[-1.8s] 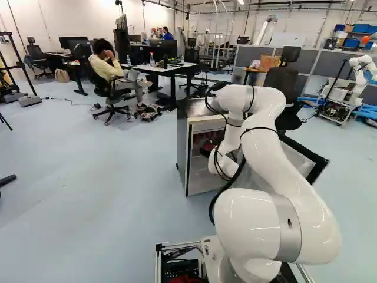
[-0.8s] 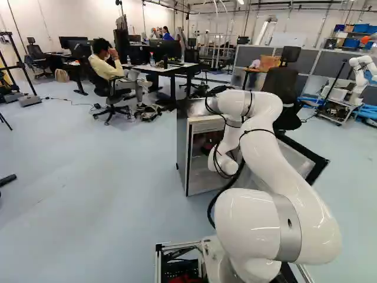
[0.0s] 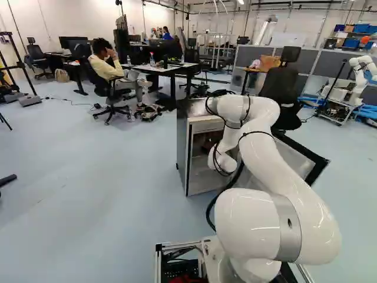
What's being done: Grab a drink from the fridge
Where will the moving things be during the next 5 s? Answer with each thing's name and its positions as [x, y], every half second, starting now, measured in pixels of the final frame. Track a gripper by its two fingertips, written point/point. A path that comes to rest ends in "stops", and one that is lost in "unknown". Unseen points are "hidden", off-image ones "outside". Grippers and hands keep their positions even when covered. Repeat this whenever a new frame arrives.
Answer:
robot's right gripper: [201, 144]/[211, 143] [200, 144]/[211, 143] [200, 143]/[211, 142] [201, 143]/[209, 142] [202, 142]/[208, 142] [203, 140]/[208, 139] [203, 140]/[209, 140] [204, 143]/[210, 143] [205, 146]/[211, 146] [207, 147]/[213, 147] [208, 146]/[215, 146]

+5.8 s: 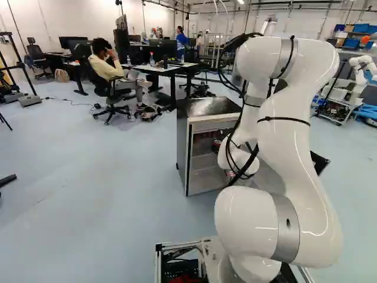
red soda can: [217, 148] [219, 145] [220, 143] [222, 140] [223, 137] [224, 133] [224, 130] [224, 124] [224, 119] [223, 114] [222, 111]
robot's right gripper: [211, 144]/[219, 144] [213, 141]/[220, 140] [214, 137]/[222, 137] [215, 134]/[223, 134] [216, 131]/[224, 131] [217, 129]/[225, 129] [217, 126]/[226, 125] [217, 120]/[226, 119] [217, 114]/[226, 113] [217, 107]/[226, 106] [216, 106]/[224, 105]

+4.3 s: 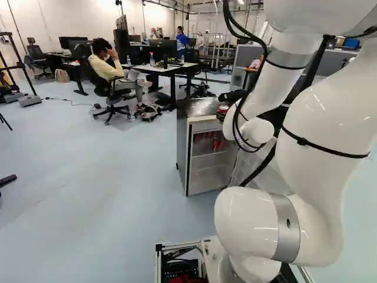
red soda can: [224, 115] [223, 111] [220, 110] [218, 109] stops
robot's right gripper: [217, 110]/[226, 109] [216, 107]/[225, 105] [215, 106]/[223, 104] [213, 105]/[221, 103] [211, 104]/[218, 102] [210, 104]/[219, 102] [206, 105]/[225, 101] [207, 106]/[227, 103] [209, 109]/[230, 106] [216, 106]/[238, 103] [224, 106]/[247, 103]

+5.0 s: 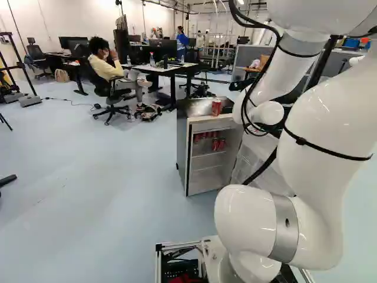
robot's right gripper: [225, 106]/[248, 103] [234, 107]/[257, 104] [243, 108]/[267, 105] [251, 105]/[277, 102] [261, 101]/[287, 100] [269, 103]/[297, 104] [275, 104]/[303, 108] [277, 109]/[304, 117] [279, 113]/[305, 122] [286, 114]/[312, 123] [288, 117]/[314, 127]

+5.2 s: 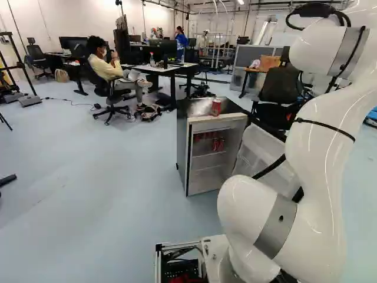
black mini fridge door: [274, 169] [274, 169] [274, 169] [274, 169] [274, 169] [274, 169] [272, 170] [266, 172] [257, 173] [247, 175] [239, 175]
robot's right gripper: [288, 118]/[313, 129] [285, 124]/[310, 134] [283, 129]/[307, 140] [283, 130]/[307, 141] [284, 132]/[309, 143] [284, 134]/[309, 146] [282, 137]/[308, 150] [278, 139]/[304, 152] [272, 141]/[299, 155] [265, 144]/[293, 157] [258, 146]/[286, 160]

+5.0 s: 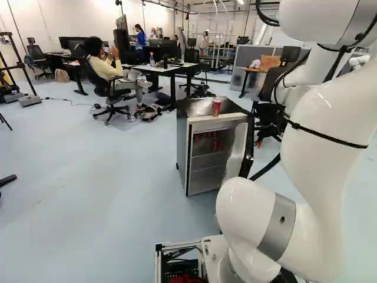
black mini fridge door: [239, 175] [232, 174] [227, 173] [224, 172] [221, 170] [221, 169] [220, 169] [220, 168] [218, 165] [217, 161] [216, 160]
robot's right gripper: [258, 146]/[286, 160] [250, 149]/[278, 161] [241, 151]/[269, 162] [231, 152]/[260, 162] [221, 152]/[249, 159] [219, 151]/[247, 158] [219, 151]/[246, 158] [220, 151]/[245, 157] [221, 145]/[245, 149] [220, 141]/[244, 144] [216, 139]/[239, 142]

